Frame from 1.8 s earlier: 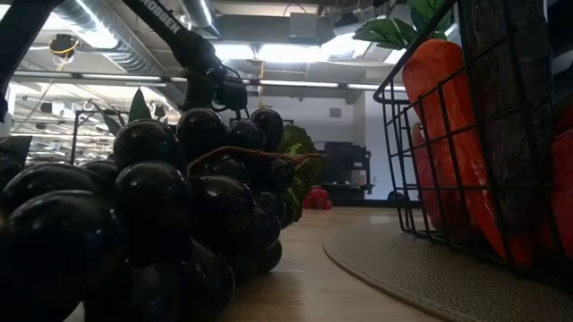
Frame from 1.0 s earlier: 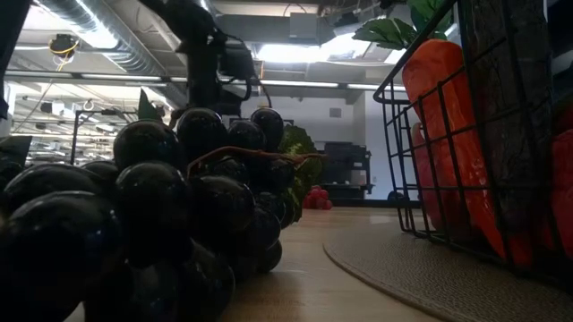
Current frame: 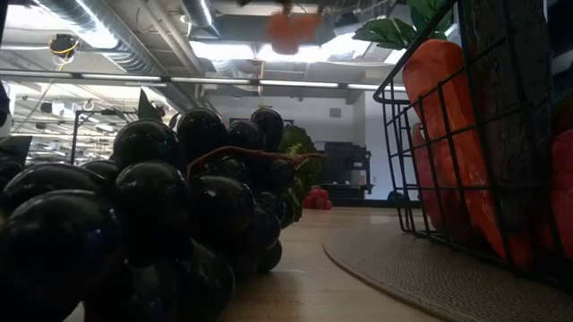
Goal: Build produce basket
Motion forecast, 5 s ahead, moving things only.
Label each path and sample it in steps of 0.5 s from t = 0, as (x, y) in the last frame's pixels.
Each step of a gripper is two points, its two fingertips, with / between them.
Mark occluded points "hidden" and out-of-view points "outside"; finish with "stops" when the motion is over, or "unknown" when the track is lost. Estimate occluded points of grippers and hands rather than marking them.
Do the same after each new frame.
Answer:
orange toy vegetable: (292, 32) hidden hidden hidden (564, 54) (566, 91) hidden hidden hidden hidden hidden
dark green cucumber: (509, 106) (509, 106) (509, 106) (509, 106) (506, 109) (497, 123) stops
robot's left gripper: (289, 4)/(289, 4) outside outside outside outside outside (560, 33)/outside outside (300, 29)/(308, 22) (287, 78)/(293, 74) (293, 142)/(297, 138)
robot's right gripper: outside outside outside outside outside outside outside outside outside (416, 19)/(417, 26) (386, 41)/(390, 47)

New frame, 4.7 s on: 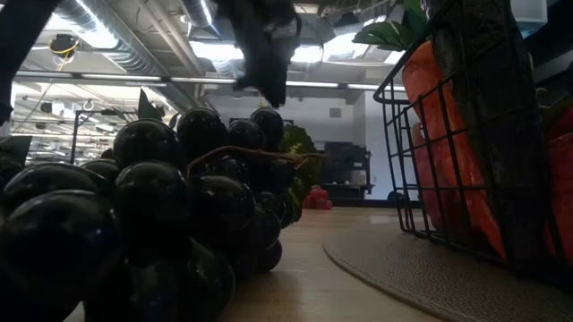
robot's left gripper: (281, 105)/(285, 102) (302, 161)/(305, 158) (305, 169)/(307, 167) (305, 182)/(308, 180) (306, 180)/(308, 179) (305, 180)/(307, 179) (308, 183)/(311, 181) (308, 182)/(311, 180) (308, 182)/(309, 181) (306, 182)/(306, 182) (300, 176)/(300, 176)
robot's right gripper: (403, 38)/(406, 44) (385, 43)/(389, 49) stops

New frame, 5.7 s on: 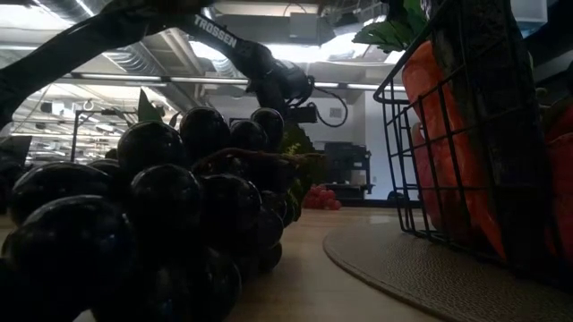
black grape bunch: (148, 225) (148, 225) (148, 225) (148, 225) (148, 225) (148, 225) (148, 225) (154, 226) (162, 228) (170, 229) (172, 230)
robot's left gripper: (303, 168)/(302, 168) (304, 176)/(302, 177) (305, 179)/(304, 180) (302, 190)/(301, 190) (301, 189)/(300, 190) (299, 189)/(298, 190) (299, 188)/(296, 191) (301, 189)/(299, 191) (303, 187)/(301, 189) (309, 183)/(306, 185) (309, 183)/(307, 185)

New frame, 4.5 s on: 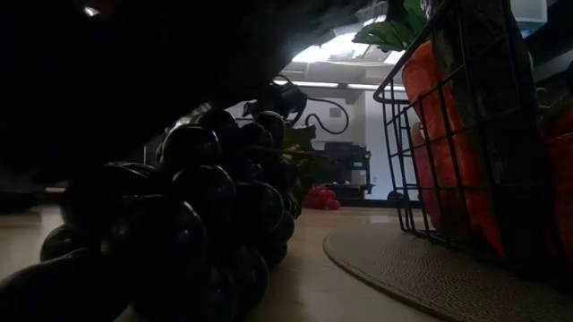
red grape bunch: (320, 199) (320, 199) (319, 198) (318, 198) (316, 196) (322, 159) (347, 100) (364, 55) hidden hidden hidden
robot's left gripper: (309, 183)/(306, 185) (309, 183)/(307, 185) (311, 184)/(308, 186) (309, 185)/(309, 185) (308, 169)/(308, 169) (329, 116)/(329, 116) (350, 60)/(350, 60) outside outside outside outside
robot's right gripper: (382, 43)/(385, 49) (382, 43)/(385, 49) (382, 43)/(386, 49) (382, 43)/(385, 49) (383, 43)/(386, 49) (401, 19)/(403, 26) (426, 15)/(427, 21) (445, 4)/(445, 11) (449, 1)/(448, 8) outside outside

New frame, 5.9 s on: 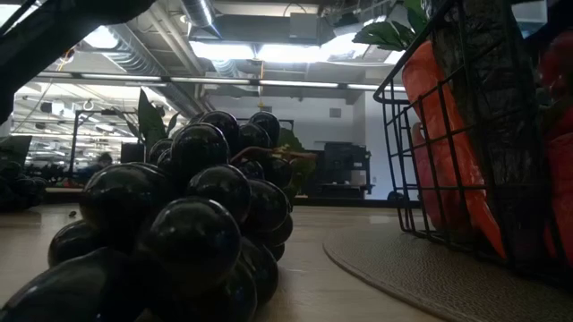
robot's left gripper: outside (559, 18)/(571, 8) (451, 11)/(459, 0) (347, 7)/outside (311, 9)/(317, 4) (298, 25)/(303, 21) stops
robot's right gripper: outside outside outside (481, 25)/(479, 34) (491, 109)/(489, 113) (528, 154)/(523, 159) (513, 170)/(516, 173) (537, 182)/(542, 184) (521, 192)/(527, 194) (529, 190)/(535, 192) (533, 192)/(533, 192)

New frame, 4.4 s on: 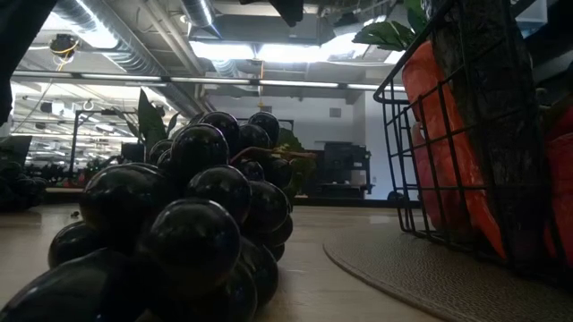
robot's left gripper: (297, 23)/(302, 19) (297, 23)/(302, 19) (298, 23)/(302, 19) (299, 23)/(301, 20) outside outside outside outside outside outside outside
robot's right gripper: (529, 190)/(535, 192) (531, 192)/(532, 192) (508, 155)/(508, 155) (463, 70)/(463, 70) outside outside outside outside outside outside outside

